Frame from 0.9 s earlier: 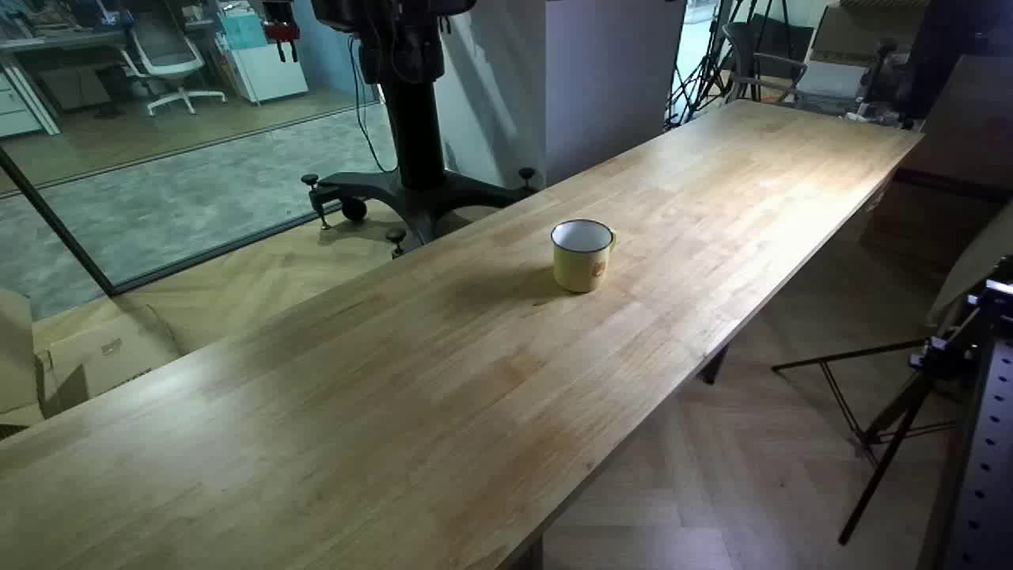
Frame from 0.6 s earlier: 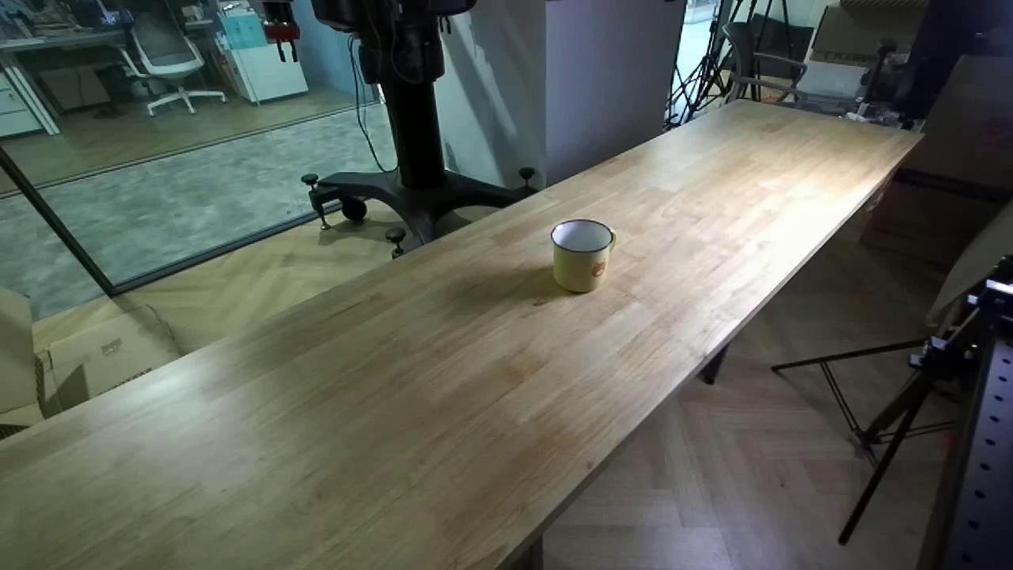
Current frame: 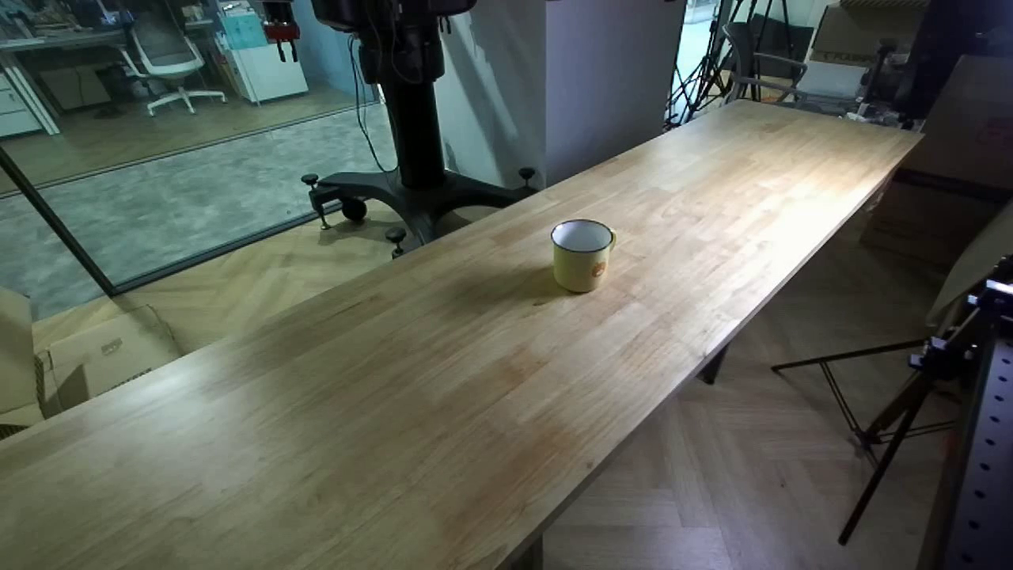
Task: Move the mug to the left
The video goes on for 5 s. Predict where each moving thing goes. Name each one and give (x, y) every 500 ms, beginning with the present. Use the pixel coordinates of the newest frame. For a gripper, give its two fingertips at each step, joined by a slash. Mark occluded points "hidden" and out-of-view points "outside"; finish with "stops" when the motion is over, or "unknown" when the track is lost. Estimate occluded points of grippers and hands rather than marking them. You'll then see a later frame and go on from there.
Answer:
gripper: outside outside outside (609, 14)/(521, 29) (607, 115)/(544, 140) (601, 117)/(539, 144) (600, 151)/(555, 179) (590, 184)/(556, 213) (591, 209)/(556, 237) (584, 236)/(552, 263) (570, 255)/(555, 268)

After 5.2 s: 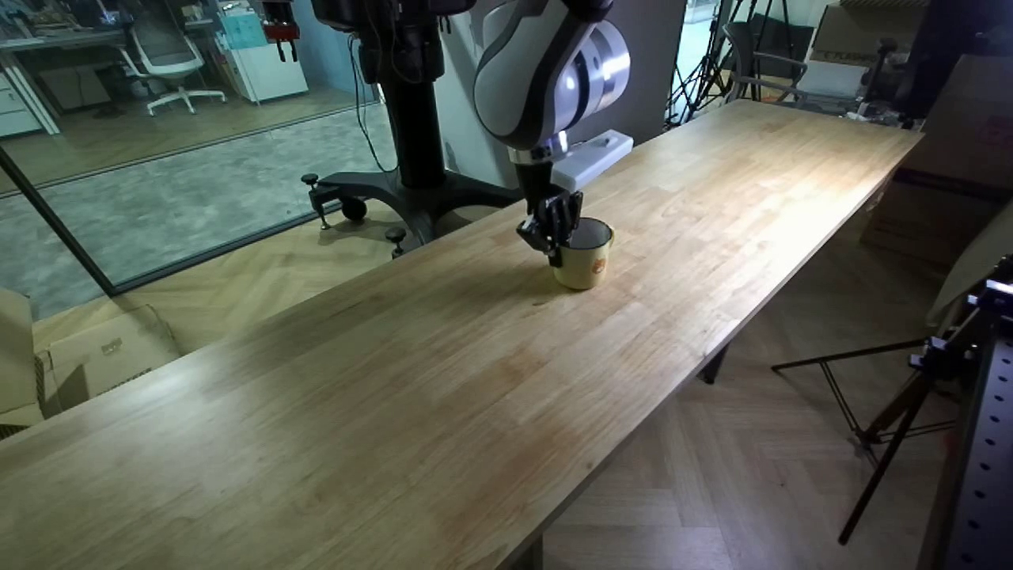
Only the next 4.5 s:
yellow enamel mug: (581, 253) (557, 252) (539, 258) (521, 264) (503, 271) stops
gripper: (564, 258)/(556, 265) (547, 262)/(543, 265) (507, 270)/(503, 273) (495, 281)/(491, 285) (490, 284)/(486, 288) (484, 284)/(480, 287) (483, 284)/(479, 288) (483, 284)/(479, 288) (491, 279)/(476, 295) (497, 250)/(463, 281)

